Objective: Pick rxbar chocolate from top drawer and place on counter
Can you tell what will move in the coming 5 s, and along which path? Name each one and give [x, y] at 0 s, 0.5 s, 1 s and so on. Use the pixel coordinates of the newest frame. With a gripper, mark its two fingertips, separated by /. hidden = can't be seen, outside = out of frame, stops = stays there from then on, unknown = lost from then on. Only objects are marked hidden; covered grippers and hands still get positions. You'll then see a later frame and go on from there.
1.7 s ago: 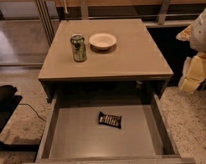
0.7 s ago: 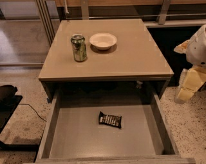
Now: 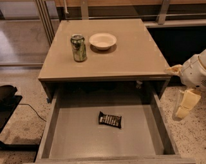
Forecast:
robot gripper: [175, 119]/[165, 71] [169, 119]/[157, 72] [155, 118]/[144, 75] [143, 118]/[135, 78] [142, 119]/[135, 79] [137, 127]/[132, 86] [130, 133]/[127, 92] [124, 136]/[124, 97] [120, 139]/[122, 101] [116, 142]/[118, 105] [114, 141]/[117, 108]

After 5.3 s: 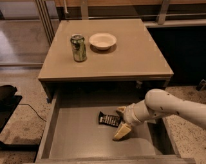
black rxbar chocolate bar: [110, 120] [110, 120] [110, 120] [110, 120] [110, 119] [110, 113] [110, 98] [114, 86] [114, 80] [121, 61] [126, 46]
robot gripper: [113, 139]/[117, 109] [112, 132]/[115, 113] [112, 126]/[114, 114] [112, 126]/[114, 114] [112, 125]/[114, 112] [113, 119]/[114, 106] [115, 105]/[114, 92] [119, 93]/[118, 79] [119, 88]/[118, 73] [125, 69]/[126, 54] [128, 55]/[131, 41]

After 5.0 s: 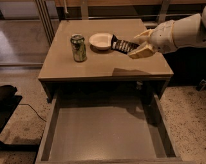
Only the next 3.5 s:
black rxbar chocolate bar: [126, 46] [126, 42] [126, 43] [127, 49] [127, 53] [128, 54] [130, 58] [130, 58]
robot gripper: [128, 55]/[131, 41] [128, 49]/[132, 37] [127, 49]/[132, 38] [128, 56]/[133, 45] [128, 59]/[133, 49] [128, 59]/[134, 48] [127, 58]/[137, 45] [127, 64]/[144, 37]

